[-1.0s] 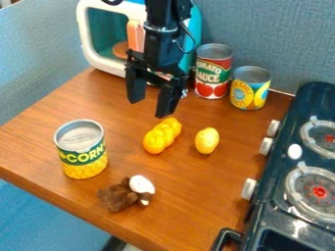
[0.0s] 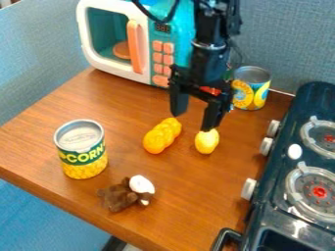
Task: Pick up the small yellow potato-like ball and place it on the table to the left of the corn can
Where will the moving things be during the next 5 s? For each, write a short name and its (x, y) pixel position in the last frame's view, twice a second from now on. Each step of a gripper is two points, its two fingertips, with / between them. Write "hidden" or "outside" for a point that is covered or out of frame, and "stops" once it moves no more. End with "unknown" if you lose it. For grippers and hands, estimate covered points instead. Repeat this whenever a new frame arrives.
small yellow potato-like ball: (207, 140) (207, 140) (207, 141) (208, 141) (210, 142) (199, 129) (158, 107) (99, 99) (48, 100) (45, 114) (43, 121)
black robot gripper: (178, 114)/(208, 129) (189, 122)/(219, 138) (195, 128)/(225, 145) (194, 133)/(224, 150) (195, 139)/(220, 153) (183, 130)/(207, 143) (142, 111)/(167, 121) (83, 103)/(107, 112) (32, 105)/(56, 111) (29, 119)/(53, 126) (26, 127)/(52, 135)

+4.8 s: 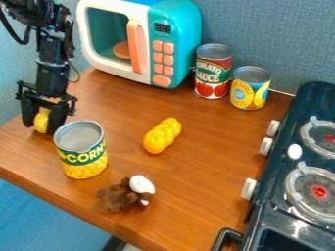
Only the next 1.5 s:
black robot gripper: (29, 125)/(52, 133) (25, 125)/(55, 133) (34, 108)/(64, 117) (43, 90)/(73, 101)

